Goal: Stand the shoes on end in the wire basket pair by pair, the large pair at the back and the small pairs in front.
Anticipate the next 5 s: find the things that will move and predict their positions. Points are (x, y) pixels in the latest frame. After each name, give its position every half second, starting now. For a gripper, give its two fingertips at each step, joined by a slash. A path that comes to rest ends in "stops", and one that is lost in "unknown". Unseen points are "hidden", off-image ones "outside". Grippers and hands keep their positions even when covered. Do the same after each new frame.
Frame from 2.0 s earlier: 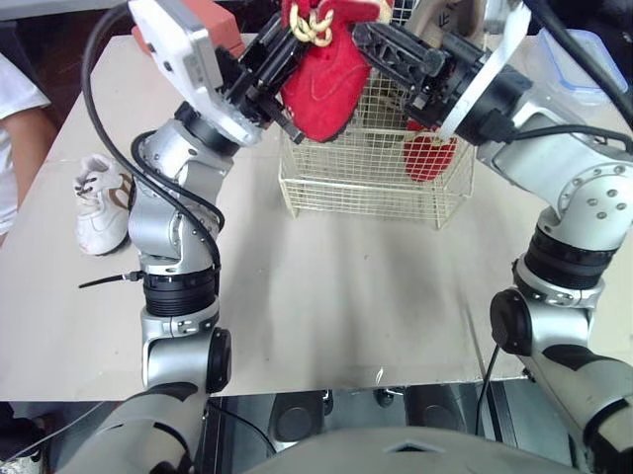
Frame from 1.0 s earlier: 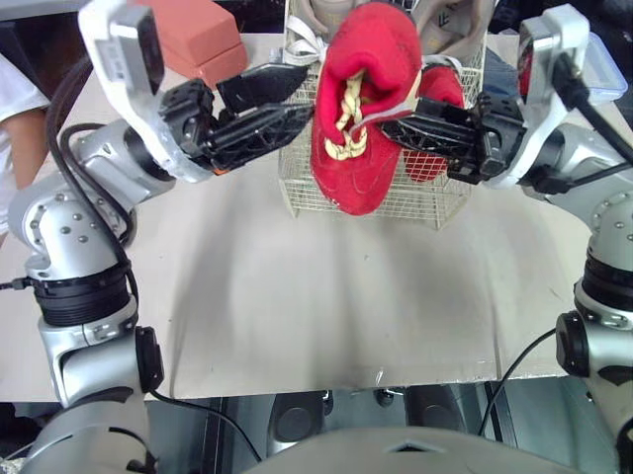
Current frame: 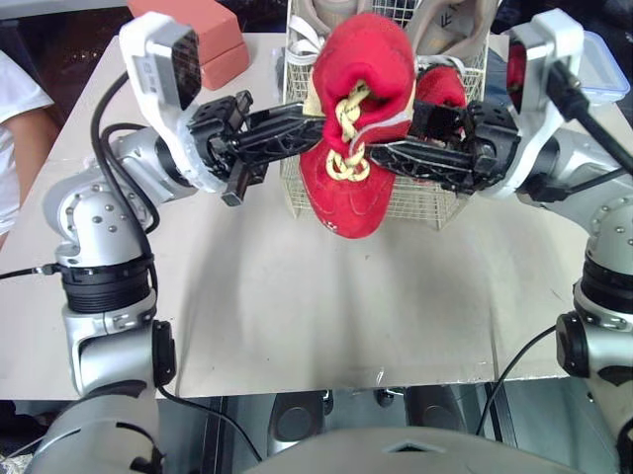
red shoe with yellow laces: (356, 125) (331, 44) (332, 35) (342, 84) (344, 92) (344, 94) (340, 92) (346, 90) (347, 90) (345, 93) (343, 96)
left gripper: (330, 128)/(322, 109) (300, 20)/(289, 8) (312, 18)/(301, 5) (327, 87)/(316, 75) (332, 102)/(319, 86) (339, 132)/(318, 92) (329, 125)/(304, 79) (343, 27)/(305, 14) (369, 37)/(326, 0) (353, 42)/(308, 0) (326, 38)/(279, 0)
right gripper: (366, 151)/(391, 103) (411, 138)/(436, 77) (439, 138)/(479, 74) (440, 139)/(481, 77) (443, 134)/(484, 77) (443, 133)/(484, 76) (443, 133)/(484, 76) (443, 130)/(484, 74) (442, 130)/(483, 75) (439, 130)/(480, 76) (437, 130)/(478, 77)

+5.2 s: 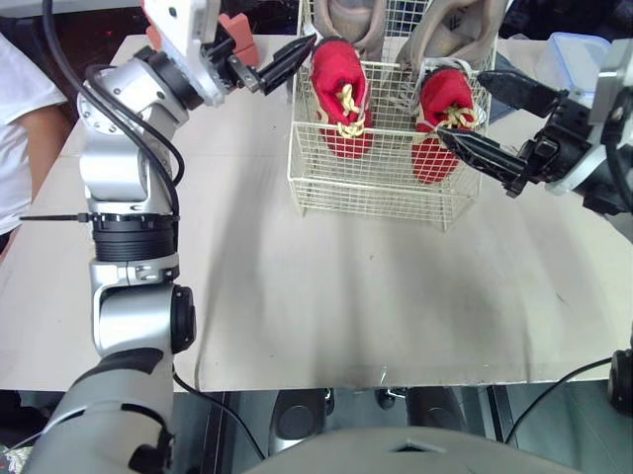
red shoe with yellow laces: (342, 98) (342, 98) (363, 111) (361, 110) (359, 110) (356, 110) (352, 110) (348, 110) stops
white shoe with brown laces: hidden hidden hidden hidden (590, 169) (586, 168) (581, 165) (576, 163) (569, 129) (561, 74) (554, 20)
white shoe with brown laces: hidden (116, 199) (120, 197) (118, 198) (116, 199) (114, 201) (110, 205) (106, 208) stops
left gripper: (315, 37)/(267, 0) (384, 69)/(350, 0) (381, 112)/(358, 60) (368, 139)/(347, 86) (354, 167)/(337, 112) (348, 179)/(330, 124) (346, 181)/(326, 127) (345, 183)/(322, 129) (346, 178)/(324, 123) (348, 167)/(330, 110) (350, 157)/(335, 98)
right gripper: (436, 130)/(477, 77) (436, 130)/(476, 78) (433, 132)/(473, 79) outside outside outside outside (597, 176)/(615, 170) outside outside outside

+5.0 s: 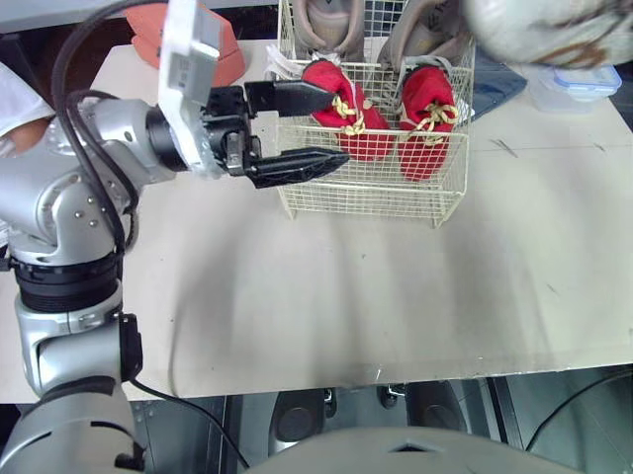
white shoe with brown laces: (554, 20) (442, 88) (351, 139) (349, 105) (360, 94) (366, 94) (392, 80) (426, 124) (441, 148) stops
left gripper: (350, 157)/(335, 98) (345, 172)/(331, 117) (341, 178)/(330, 141) (341, 138)/(329, 120) (352, 129)/(339, 114) (357, 122)/(344, 110) (349, 134)/(340, 96) (347, 177)/(338, 124) (343, 173)/(321, 125) (344, 175)/(319, 127) (257, 129)/(225, 91)
right gripper: outside outside (384, 90)/(397, 112) (421, 121)/(445, 52) (400, 109)/(418, 59) (404, 83)/(415, 63) (423, 71)/(435, 57) (446, 117)/(458, 103) (457, 151)/(469, 137) (447, 168)/(488, 138) (443, 134)/(489, 61)

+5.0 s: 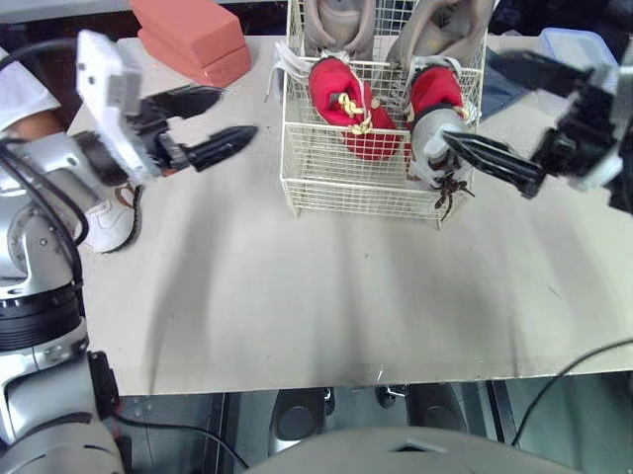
white shoe with brown laces: (113, 201) (113, 201) (102, 152) (92, 103) (81, 54) (200, 54) (318, 54) (336, 96) (354, 138) (340, 114) (325, 89)
left gripper: (257, 129)/(225, 91) (125, 135)/(78, 130) (99, 97)/(62, 92) (73, 60)/(46, 53) (47, 22)/(30, 15) (168, 28)/(151, 16) (288, 35)/(272, 18) (300, 90)/(290, 61) (312, 146)/(309, 105) (307, 110)/(300, 84) (302, 74)/(291, 63)
right gripper: (443, 134)/(489, 61) (354, 162)/(378, 80) (347, 156)/(373, 77) (341, 151)/(368, 75) (334, 145)/(363, 72) (329, 91)/(351, 50) (324, 38)/(338, 28) (343, 93)/(358, 77) (361, 149)/(378, 126) (380, 162)/(396, 121) (400, 174)/(414, 117)

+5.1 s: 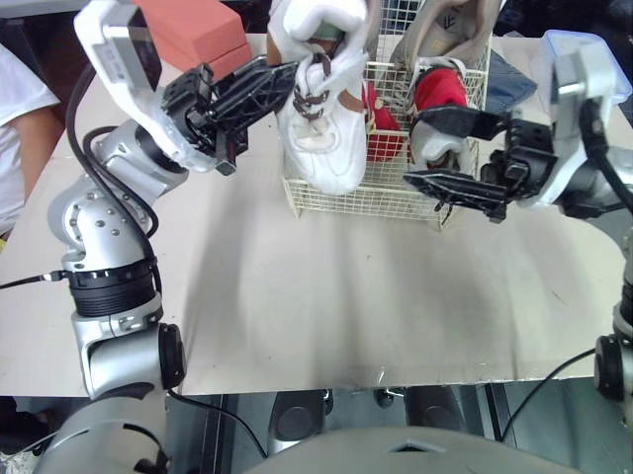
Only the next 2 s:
white shoe with brown laces: (322, 84) (332, 113) (342, 142) (339, 150) (337, 149)
left gripper: (301, 67)/(289, 59) (315, 108)/(302, 97) (329, 150)/(316, 136) (332, 183)/(313, 146) (279, 161)/(255, 123)
right gripper: (404, 177)/(417, 116) (421, 175)/(441, 110) (439, 174)/(465, 104) (444, 178)/(471, 107) (458, 180)/(486, 112)

